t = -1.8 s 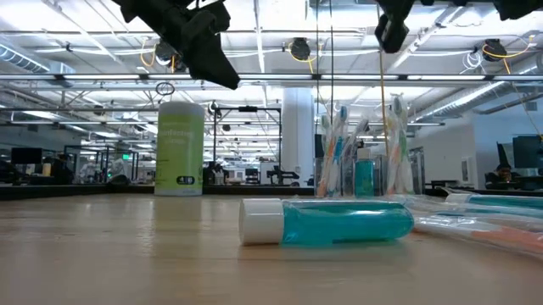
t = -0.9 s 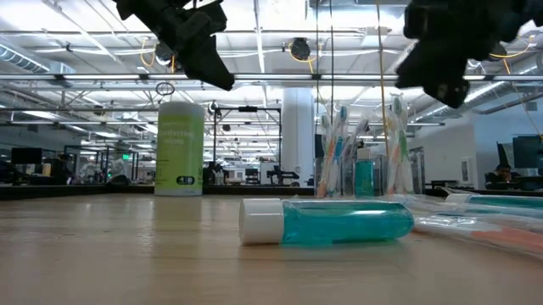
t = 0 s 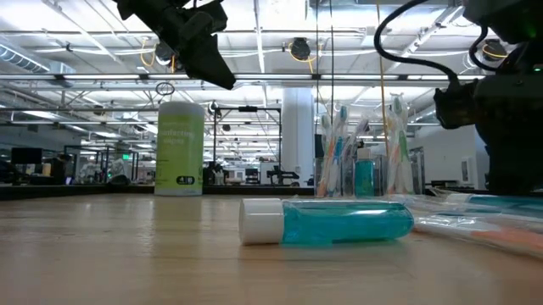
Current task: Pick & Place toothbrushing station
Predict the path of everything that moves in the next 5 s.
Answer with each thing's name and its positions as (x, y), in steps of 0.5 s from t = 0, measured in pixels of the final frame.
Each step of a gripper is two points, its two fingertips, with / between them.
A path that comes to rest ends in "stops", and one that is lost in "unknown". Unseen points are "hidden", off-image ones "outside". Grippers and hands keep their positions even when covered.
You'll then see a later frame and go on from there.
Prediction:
wrapped purple toothbrush: (488, 199) (488, 199) (488, 199) (473, 186) (412, 130) (394, 121) (400, 140) (401, 142) (399, 143) (391, 145) (388, 147)
robot's left gripper: (232, 88)/(234, 83) (232, 88)/(234, 83) (233, 87)/(235, 82) (234, 86)/(236, 81) (235, 85)/(237, 80) (234, 86)/(236, 81) (234, 86)/(236, 81) (234, 86)/(236, 81) (233, 87)/(235, 81) (231, 86)/(233, 80) (163, 111)/(159, 103)
robot's right gripper: (495, 205)/(500, 210) (474, 167)/(476, 178) (482, 213)/(478, 222) (456, 211)/(456, 212) (361, 74)/(361, 74) (360, 77)/(360, 77) (385, 120)/(385, 120) (393, 120)/(393, 120) (395, 122)/(395, 122) (390, 104)/(395, 104) (388, 79)/(389, 82)

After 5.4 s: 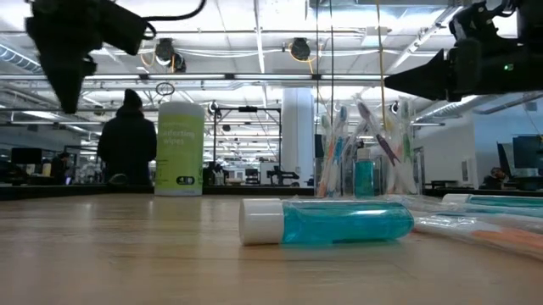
wrapped green toothbrush: hidden hidden hidden hidden hidden hidden hidden hidden (220, 128) (264, 131) (307, 133)
robot's left gripper: (67, 112)/(65, 104) outside outside outside outside outside outside (99, 162)/(99, 162) (279, 33)/(279, 33) (305, 69)/(306, 69) (306, 102)/(307, 102)
robot's right gripper: (385, 81)/(386, 83) (384, 83)/(385, 85) (384, 90)/(385, 92) (384, 90)/(385, 92) (384, 90)/(385, 92) (384, 91)/(385, 92) (384, 90)/(385, 92) (384, 91)/(385, 92) (384, 90)/(385, 92) (385, 100)/(385, 103) (385, 99)/(385, 103)

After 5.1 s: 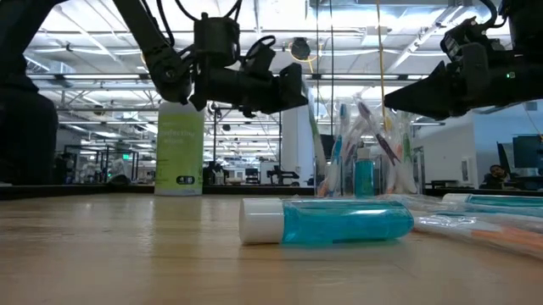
wrapped green toothbrush: (316, 134) (316, 138) (318, 141) (319, 141) (320, 141) (324, 141) (330, 141) (335, 141) stops
robot's left gripper: (307, 100)/(308, 99) (309, 117)/(310, 117) (313, 125)/(319, 125) (314, 133)/(314, 133) (312, 134)/(315, 134) (317, 130)/(319, 130) (291, 110)/(294, 110) (239, 66)/(239, 64) (230, 103)/(230, 102) stops
robot's right gripper: (385, 99)/(385, 103) (385, 99)/(385, 103) (381, 82)/(382, 86) (381, 81)/(382, 85) (381, 88)/(382, 92) (381, 88)/(382, 92) (380, 76)/(379, 81) (318, 57)/(317, 62) (405, 154)/(406, 160) (449, 168)/(451, 173) (443, 195)/(440, 197)

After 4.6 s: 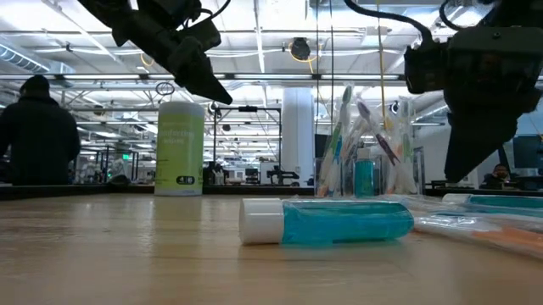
small blue mouthwash bottle: (498, 202) (504, 203) (504, 203) (504, 203) (507, 204) (511, 205) (513, 210) stops
wrapped orange toothbrush: (482, 231) (482, 231) (482, 231) (482, 231) (482, 231) (482, 231) (475, 235) stops
robot's right gripper: (448, 173)/(450, 178) (442, 194)/(439, 196) (423, 188)/(424, 196) (450, 191)/(453, 203) (456, 190)/(463, 204) (474, 222)/(480, 230) (456, 211)/(456, 211) (435, 205)/(432, 206) (418, 155)/(410, 159) (524, 105)/(490, 123) outside/(537, 157)

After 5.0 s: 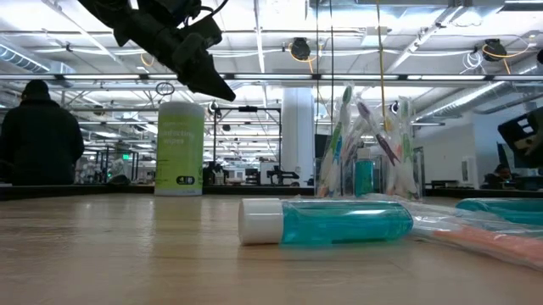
wrapped green toothbrush: (335, 141) (335, 141) (335, 141) (335, 141) (335, 141) (335, 141) (335, 141) (339, 142) (346, 142) stops
small blue mouthwash bottle: (509, 211) (509, 211) (509, 211) (442, 162) (358, 101) (318, 45) (341, 96) (365, 135) (382, 141) (367, 141) (358, 172)
robot's left gripper: (234, 99)/(234, 97) (237, 95)/(238, 93) (243, 87)/(243, 85) (243, 86)/(244, 84) (243, 86)/(244, 85) (234, 98)/(234, 97) stops
robot's right gripper: outside/(537, 157) outside outside (497, 162)/(476, 155) (365, 106)/(369, 105) (338, 55)/(341, 51) (363, 89)/(362, 85) (387, 130)/(386, 124) (403, 132)/(396, 125) (386, 131)/(376, 123) (387, 153)/(377, 145)

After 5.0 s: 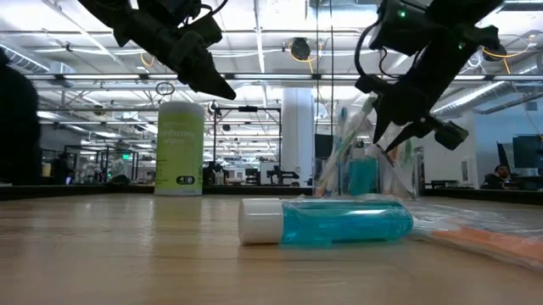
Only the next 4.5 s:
robot's left gripper: (235, 98)/(235, 96) (235, 98)/(235, 96) (235, 97)/(235, 95) (239, 80)/(237, 77) (249, 75)/(247, 72) (277, 54)/(275, 50) (284, 115)/(282, 112) (285, 110)/(272, 116) (322, 138)/(291, 160) (310, 171)/(275, 188)
robot's right gripper: (387, 153)/(377, 145) (379, 141)/(372, 132) (376, 120)/(374, 113) (348, 76)/(344, 80) (338, 68)/(336, 73) (309, 64)/(307, 69) (314, 68)/(313, 72) (370, 78)/(365, 83) (379, 63)/(373, 75) (379, 75)/(375, 90)

